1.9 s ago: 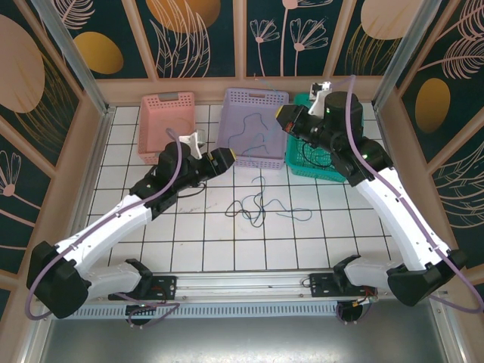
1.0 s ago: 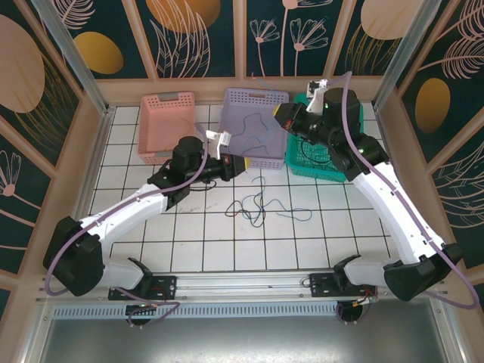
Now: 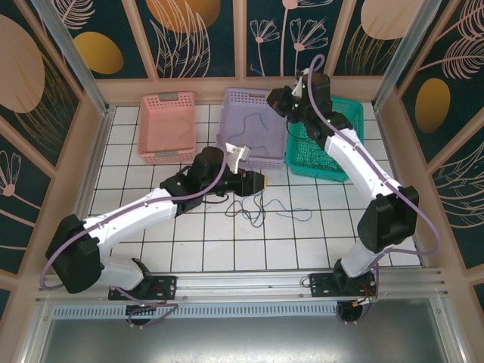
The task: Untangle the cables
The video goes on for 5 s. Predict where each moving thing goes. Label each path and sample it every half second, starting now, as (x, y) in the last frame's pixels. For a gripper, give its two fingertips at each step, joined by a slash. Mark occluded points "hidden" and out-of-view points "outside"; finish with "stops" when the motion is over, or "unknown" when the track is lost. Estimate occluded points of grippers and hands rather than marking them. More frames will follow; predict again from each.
blue cable: (262, 112) (255, 112) (256, 121) (260, 130) stops
blue cable: (271, 206) (271, 206) (271, 206) (271, 206) (271, 206) (271, 206) (271, 206) (272, 203) (281, 194) (271, 136) (310, 105)
black cable: (248, 209) (248, 209) (248, 209) (248, 209) (248, 209) (248, 209) (248, 208) (246, 207) (244, 197) (216, 196) (208, 196)
robot's left gripper: (257, 177)/(266, 179) (207, 176)/(226, 171) (196, 187)/(212, 178) (211, 201)/(224, 195) (225, 213)/(236, 208) (228, 215)/(240, 210) (225, 217)/(240, 208) (227, 218)/(239, 208) (218, 209)/(219, 208) (195, 213)/(196, 212) (186, 209)/(195, 203)
robot's right gripper: (268, 97)/(269, 97) (267, 89)/(267, 89) (265, 99)/(272, 105) (267, 130)/(278, 135) (262, 186)/(273, 190) (262, 185)/(268, 187) (265, 184)/(265, 184) (267, 173)/(267, 173) (288, 148)/(288, 148) (337, 85)/(337, 85) (343, 54)/(343, 54)

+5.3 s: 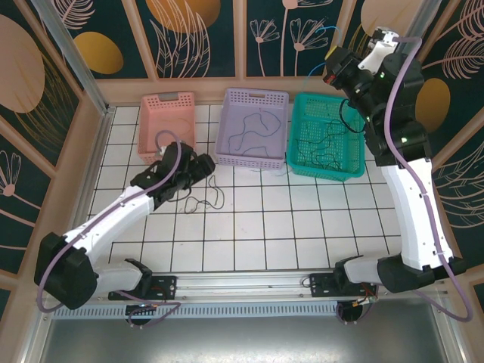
blue cable: (300, 102) (268, 91) (263, 108) (259, 126) (256, 137) stops
black cable: (208, 197) (208, 197) (208, 197) (208, 197) (208, 197) (208, 197) (208, 197) (211, 190) (220, 173) (229, 155) (230, 159)
robot's left gripper: (193, 174)/(209, 164) (183, 154)/(197, 145) (180, 178)/(192, 168) (180, 181)/(192, 171) (183, 192)/(195, 181) (181, 213)/(194, 202) (177, 211)/(187, 203) (175, 210)/(185, 202) (189, 178)/(195, 166) (216, 129)/(218, 118) (224, 135)/(231, 130)
robot's right gripper: (333, 50)/(333, 50) (296, 38)/(297, 38) (285, 24)/(286, 24) (270, 61)/(270, 61) (255, 104)/(266, 111) (248, 116)/(259, 119) (214, 186)/(225, 184) (216, 182)/(217, 182) (225, 156)/(226, 156) (241, 132)/(241, 132) (241, 134)/(241, 134)

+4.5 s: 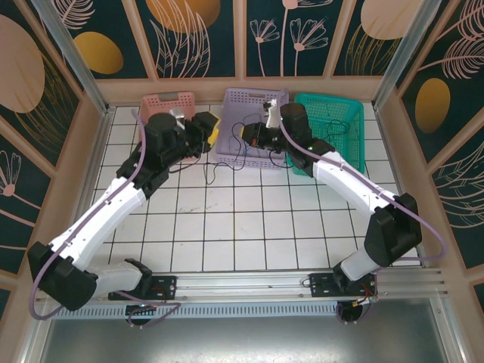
black cable: (229, 155) (230, 159) (230, 164) (234, 166) (244, 164) (241, 167) (231, 174) (231, 176) (233, 176) (236, 176) (231, 163)
robot's left gripper: (216, 129)/(218, 119) (224, 135)/(231, 130) (228, 144)/(236, 142) (228, 143)/(228, 143) (207, 146)/(219, 145) (222, 154)/(222, 135) (231, 151)/(226, 133) (224, 147)/(222, 138) (213, 133)/(213, 132) (223, 113)/(224, 112) (229, 121)/(230, 121)
robot's right gripper: (241, 132)/(241, 132) (241, 134)/(241, 134) (239, 139)/(239, 139) (240, 138)/(240, 138) (249, 146)/(249, 146) (244, 148)/(244, 148) (236, 145)/(236, 145) (237, 154)/(237, 154) (239, 163)/(239, 162) (237, 158)/(237, 158) (234, 169)/(241, 166)

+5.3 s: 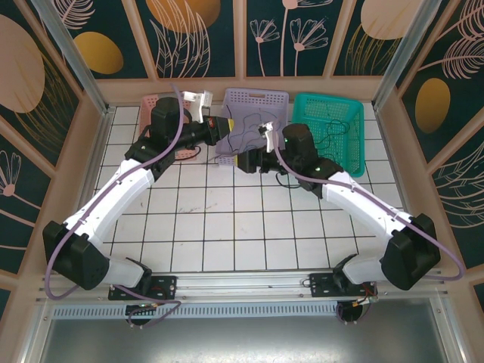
black cable: (226, 150) (237, 152) (230, 146) (244, 143) (260, 134) (259, 129) (255, 129) (251, 139) (244, 146) (241, 147) (244, 143)
robot's left gripper: (231, 122)/(231, 122) (231, 119)/(231, 119) (230, 118)/(230, 118) (193, 117)/(211, 109) (207, 179)/(211, 168) (220, 147)/(226, 142) (213, 149)/(230, 157) (219, 157)/(234, 173) (223, 161)/(234, 176) (227, 166)/(233, 174) (233, 165)/(233, 166)
robot's right gripper: (235, 158)/(247, 154) (227, 136)/(237, 132) (222, 133)/(222, 133) (240, 121)/(240, 121) (255, 108)/(255, 108) (252, 99)/(253, 99) (247, 107)/(247, 107) (242, 113)/(242, 113) (233, 122)/(233, 122) (230, 122)/(230, 122) (228, 124)/(228, 124)

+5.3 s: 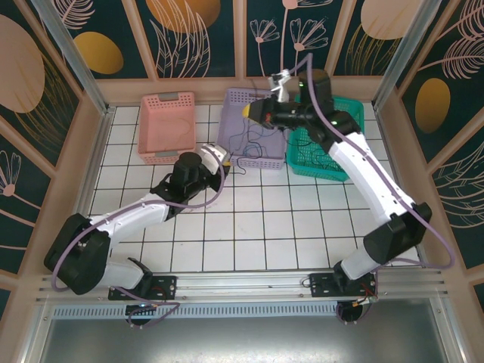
black cable: (247, 140) (262, 139) (267, 141) (291, 136) (329, 127) (338, 124) (341, 129) (339, 139) (337, 146) (337, 147) (335, 143)
robot's left gripper: (228, 163)/(229, 163) (204, 170)/(204, 169) (193, 179)/(192, 179) (195, 179)/(195, 177) (207, 162)/(209, 148) (209, 158)/(216, 146) (211, 156)/(219, 147) (213, 155)/(222, 146) (209, 153)/(221, 144) (163, 152)/(190, 141) (123, 174)/(152, 168)
robot's right gripper: (243, 114)/(243, 114) (304, 94)/(304, 94) (329, 98)/(329, 98) (330, 97)/(330, 97) (372, 45)/(373, 46) (380, 37)/(381, 37) (347, 100)/(347, 100) (327, 117)/(334, 123) (332, 97)/(344, 105) (356, 123)/(380, 141) (343, 175)/(367, 188)

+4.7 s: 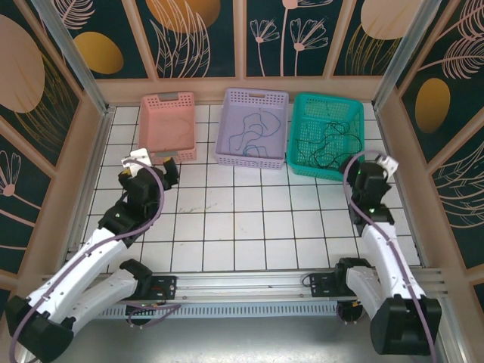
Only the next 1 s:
black cable: (337, 147) (334, 141) (332, 137)
green plastic basket: (326, 136) (324, 128) (322, 125)
robot's left gripper: (134, 168)/(165, 159) (126, 178)/(153, 172) (127, 174)/(154, 169)
robot's right gripper: (354, 159)/(377, 177) (338, 170)/(362, 181) (332, 167)/(357, 174)

